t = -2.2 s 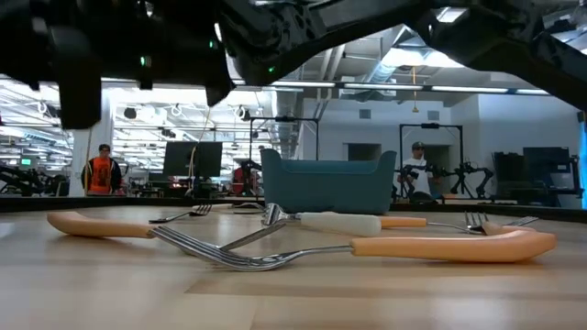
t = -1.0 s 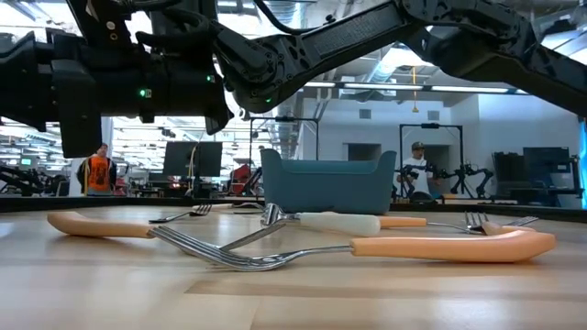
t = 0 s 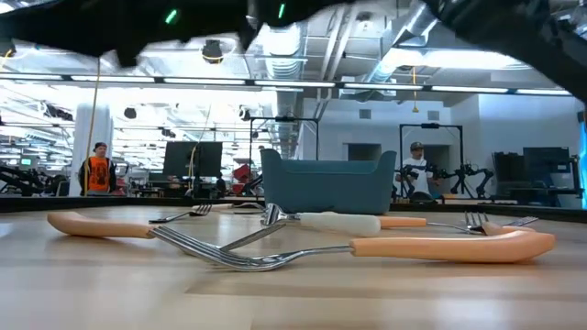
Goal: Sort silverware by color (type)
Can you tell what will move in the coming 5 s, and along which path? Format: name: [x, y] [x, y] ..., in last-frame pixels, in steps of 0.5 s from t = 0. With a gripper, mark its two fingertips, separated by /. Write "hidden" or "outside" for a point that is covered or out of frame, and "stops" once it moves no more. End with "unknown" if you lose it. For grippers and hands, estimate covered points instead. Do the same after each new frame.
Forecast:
robot's left gripper: [178, 1]/outside [182, 27]/[188, 18] [225, 85]/[231, 81] [251, 145]/[254, 146] [244, 180]/[243, 185] [255, 175]/[257, 181] [241, 187]/[244, 197] [238, 174]/[239, 174] [237, 166]/[237, 166] [233, 172]/[233, 172] [261, 163]/[261, 163]
robot's right gripper: outside/[3, 14] [238, 41]/[230, 41] [330, 12]/[323, 18] outside outside outside stops

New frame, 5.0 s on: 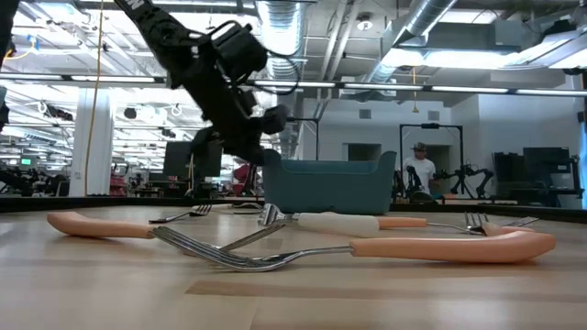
robot's left gripper: [261, 163]/[261, 163] [238, 116]/[238, 116] [220, 146]/[220, 146] [193, 60]/[193, 60] [179, 35]/[179, 35] [184, 39]/[184, 39] stops
robot's right gripper: outside outside outside [276, 37]/[276, 38] [232, 149]/[232, 149] [237, 191]/[237, 191] [241, 195]/[241, 195] [212, 172]/[212, 172] [213, 163]/[213, 163] [228, 193]/[228, 193] [237, 192]/[237, 192]

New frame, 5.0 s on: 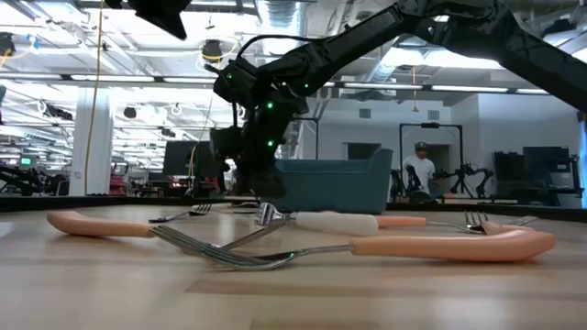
teal plastic bin: [324, 183] [324, 183] [318, 183] [305, 183] [296, 183] stops
wooden fork: [235, 207] [231, 207] [229, 207] [229, 207] [223, 209] stops
robot's left gripper: [183, 38]/[183, 38] [183, 40]/[183, 40] [183, 39]/[183, 39] [183, 40]/[183, 40] [181, 43]/[181, 43] [181, 43]/[181, 43] [185, 45]/[185, 45] [201, 89]/[202, 91] [194, 70]/[200, 72] [214, 80]/[223, 81] [230, 132]/[239, 141]
robot's right gripper: [239, 192]/[239, 192] [245, 202]/[245, 202] [247, 203]/[247, 203] [239, 204]/[238, 203] [253, 184]/[252, 181] [250, 181]/[248, 176] [249, 168]/[247, 163] [330, 159]/[322, 161] [370, 62]/[365, 67] outside/[419, 7] [444, 24]/[439, 32]

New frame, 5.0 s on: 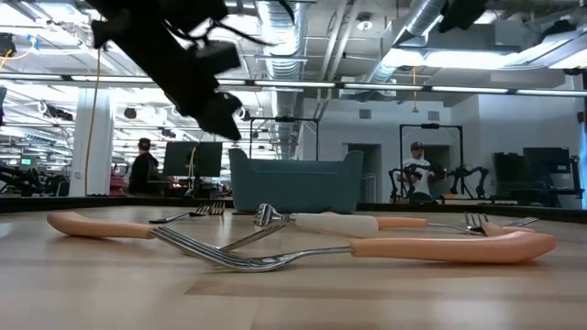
wooden fork: [223, 209] [223, 209] [223, 209] [223, 209] [223, 209] [223, 210] [225, 204] [243, 161] [256, 104] [256, 82] [253, 82]
robot's left gripper: [228, 128]/[237, 137] [235, 167]/[240, 181] [240, 168]/[244, 187] [222, 179]/[226, 198] [215, 193]/[216, 209] [218, 208]/[218, 210] [223, 200]/[223, 201] [231, 146]/[231, 146] [244, 41]/[244, 41] [247, 32]/[247, 32] [247, 33]/[247, 33]
robot's right gripper: [444, 23]/[439, 30] [437, 37]/[432, 45] [433, 37]/[428, 44] [429, 35]/[425, 42] [429, 35]/[425, 42] [428, 34]/[425, 42] [422, 28]/[418, 36] [407, 12]/[404, 21] [363, 22]/[352, 36] [269, 30]/[265, 39] [239, 39]/[238, 50]

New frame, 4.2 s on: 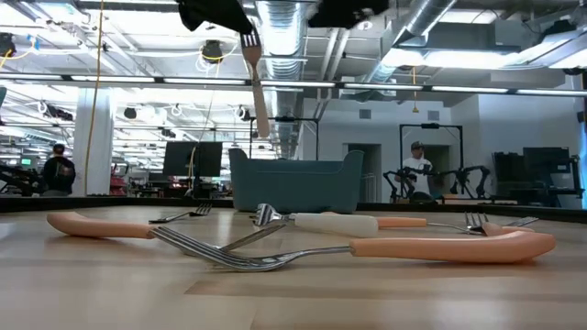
wooden fork: [258, 82] [255, 82] [252, 82] [248, 80] [244, 77] [200, 70] [56, 32] [41, 7] hidden hidden hidden
robot's left gripper: [248, 31]/[248, 31] [247, 33]/[247, 33] [248, 33]/[248, 33] [249, 30]/[249, 30] [246, 30]/[247, 24] outside outside stops
robot's right gripper: [317, 11]/[307, 25] [251, 42]/[249, 53] [237, 38]/[237, 45] [239, 47]/[239, 47] [243, 56]/[243, 57] [198, 16]/[199, 16] outside outside outside outside outside

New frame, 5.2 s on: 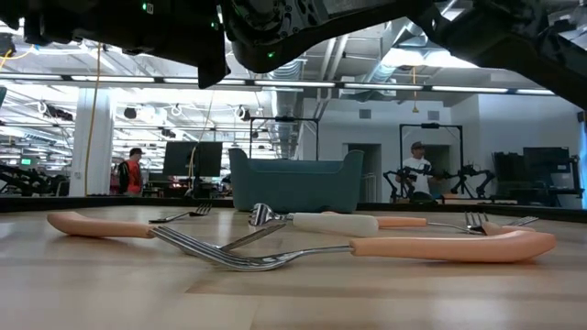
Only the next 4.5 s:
robot's left gripper: outside outside outside outside outside outside outside outside [181, 37]/[187, 28] [184, 117]/[196, 116]
robot's right gripper: outside outside outside outside outside outside outside [247, 47]/[236, 53] [349, 37]/[341, 45] outside

